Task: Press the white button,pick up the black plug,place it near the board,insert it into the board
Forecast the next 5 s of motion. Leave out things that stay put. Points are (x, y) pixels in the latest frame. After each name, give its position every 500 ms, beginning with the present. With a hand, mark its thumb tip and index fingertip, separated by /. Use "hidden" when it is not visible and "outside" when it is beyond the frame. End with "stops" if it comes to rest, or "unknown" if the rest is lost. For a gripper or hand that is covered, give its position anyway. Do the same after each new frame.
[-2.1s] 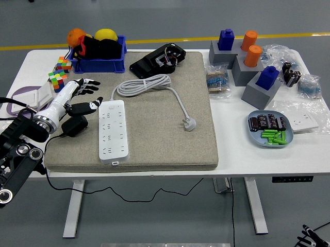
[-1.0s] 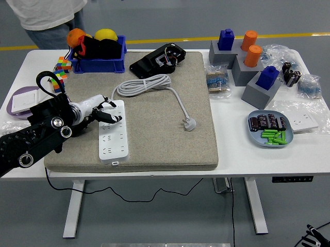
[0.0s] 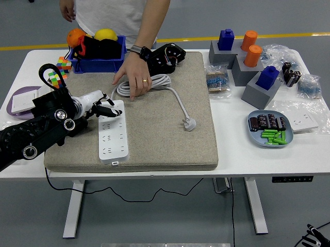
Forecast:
black plug adapter: (75, 126) (75, 126) (75, 126) (75, 126) (75, 126) (75, 126) (75, 126) (75, 126) (75, 126) (80, 121) (90, 116)
left robot hand: (121, 112)/(113, 105) (120, 115)/(113, 108) (129, 99)/(122, 90) (115, 98)/(109, 79) (92, 123)/(87, 108) (81, 127)/(77, 114) (79, 133)/(72, 118) (80, 133)/(73, 118) (80, 130)/(74, 118) (84, 126)/(79, 113) (94, 123)/(90, 106)
human hand on the left: (74, 15)/(72, 21) (84, 21)/(82, 25) (79, 26)/(77, 30) (84, 24)/(82, 28) stops
human hand on the right: (113, 83)/(132, 100) (112, 93)/(126, 111) stops

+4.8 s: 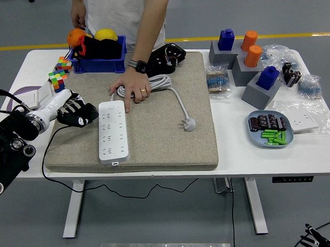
black plug adapter: (86, 115) (97, 119) (101, 124) (99, 124) (97, 125) (101, 124) stops
white power strip: (113, 132) (113, 132) (113, 132) (113, 132) (113, 133) (117, 132) (119, 130) (118, 130) stops
left robot hand: (89, 121)/(85, 106) (100, 126)/(98, 107) (103, 132)/(103, 111) (100, 132)/(102, 111) (98, 134)/(101, 113) (102, 133)/(106, 112) (105, 132)/(109, 111) (104, 130)/(108, 110) (103, 128)/(108, 109) (113, 121)/(109, 106) (109, 125)/(109, 102)
human hand on the right: (110, 95)/(127, 112) (110, 95)/(127, 111) (110, 95)/(127, 111) (110, 95)/(127, 111) (111, 95)/(127, 111) (112, 94)/(129, 111) (108, 98)/(134, 117) (107, 100)/(132, 117) stops

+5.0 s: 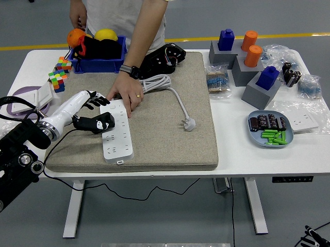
left robot hand: (109, 125)/(109, 102) (111, 128)/(111, 107) (119, 129)/(116, 110) (115, 107)/(110, 86) (86, 91)/(78, 80) (76, 84)/(63, 69) (76, 81)/(59, 58) (81, 86)/(65, 62) (88, 90)/(73, 66) stops
human hand on the right: (107, 100)/(129, 117) (107, 100)/(129, 117) (107, 101)/(130, 118) (107, 101)/(130, 118) (120, 48)/(139, 51) outside outside outside outside outside outside

